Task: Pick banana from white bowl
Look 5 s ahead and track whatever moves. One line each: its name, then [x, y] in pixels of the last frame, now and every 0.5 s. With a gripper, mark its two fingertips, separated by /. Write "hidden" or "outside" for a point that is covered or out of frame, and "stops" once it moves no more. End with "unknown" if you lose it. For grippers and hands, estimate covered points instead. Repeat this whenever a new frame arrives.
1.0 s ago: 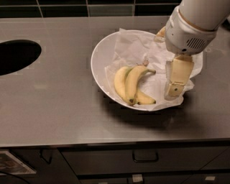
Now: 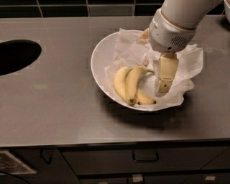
robot gripper: [138, 42]/[159, 95] [127, 45]/[158, 92] [126, 48]/[156, 92] [126, 53]/[153, 93] [123, 61]/[152, 95] [119, 64]/[145, 91] [118, 63]/[142, 89] [118, 62]/[143, 87] [120, 62]/[143, 86] [122, 64]/[143, 85] [122, 66]/[143, 86]

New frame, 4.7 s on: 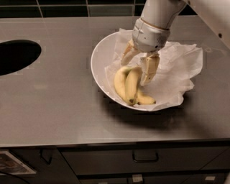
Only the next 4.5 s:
yellow banana: [135, 81] [135, 81] [135, 81] [135, 81] [135, 81] [137, 83] [137, 81] [138, 78] [143, 75] [147, 74]
robot gripper: [122, 64]/[143, 85] [123, 67]/[143, 87] [123, 70]/[143, 89] [123, 72]/[142, 89] [123, 72]/[139, 87] [128, 77]/[138, 87] [128, 74]/[137, 84] [130, 70]/[138, 82] [136, 66]/[145, 81] [141, 65]/[150, 81]

